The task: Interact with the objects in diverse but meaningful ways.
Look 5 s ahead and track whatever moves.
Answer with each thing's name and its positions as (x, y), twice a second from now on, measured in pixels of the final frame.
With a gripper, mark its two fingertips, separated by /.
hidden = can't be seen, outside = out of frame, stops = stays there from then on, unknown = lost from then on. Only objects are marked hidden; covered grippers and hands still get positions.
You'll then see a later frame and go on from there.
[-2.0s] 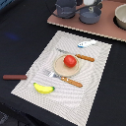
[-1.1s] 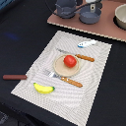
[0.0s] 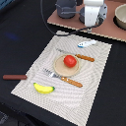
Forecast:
gripper: (91, 27)/(93, 17) (88, 33)/(90, 22) (87, 37)/(86, 26) (86, 40)/(84, 29) (85, 43)/(84, 32) (84, 46)/(82, 35) (85, 47)/(84, 36) (86, 48)/(85, 37) (86, 49)/(85, 38) (87, 50)/(86, 39) (87, 50)/(86, 43)

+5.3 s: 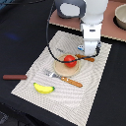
white and blue toy fish: (87, 46) (90, 44) (98, 30) hidden hidden hidden hidden hidden hidden hidden hidden
gripper: (87, 48)/(87, 45) (90, 46)/(90, 42) (99, 32)/(98, 28) (104, 14)/(103, 10) outside outside outside outside outside stops

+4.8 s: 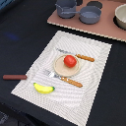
gripper: outside outside outside outside outside (69, 1)/outside outside outside outside outside outside

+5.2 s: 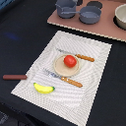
gripper: outside (75, 11)/(80, 1) (73, 27)/(82, 16) (70, 38)/(80, 27) (66, 46)/(77, 35) (64, 56)/(75, 45) (63, 63)/(74, 52) (63, 65)/(74, 55) (63, 67)/(74, 56) (62, 68)/(73, 58) (64, 67)/(71, 61)

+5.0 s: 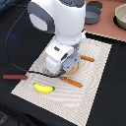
red toy tomato: (70, 63) hidden (86, 49) (94, 32) (99, 16) (98, 7) (96, 1) hidden (96, 0) (97, 2) (95, 12)
gripper: (64, 67)/(71, 61) (67, 66)/(74, 60) (80, 53)/(87, 46) (90, 33)/(96, 26) (95, 20)/(100, 13) (97, 11)/(100, 5) (96, 4)/outside outside outside (97, 5)/outside (96, 8)/outside

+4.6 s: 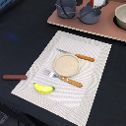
red toy tomato: (97, 3) (94, 14) (93, 15) (93, 15) (93, 15) hidden hidden (93, 15) stops
gripper: (96, 5)/outside (96, 8)/outside (97, 8)/outside (98, 7)/outside (93, 19)/(99, 9) (86, 32)/(94, 22) (74, 43)/(84, 32) (60, 54)/(73, 44) (44, 65)/(59, 55) (26, 75)/(45, 66) (10, 82)/(30, 73)

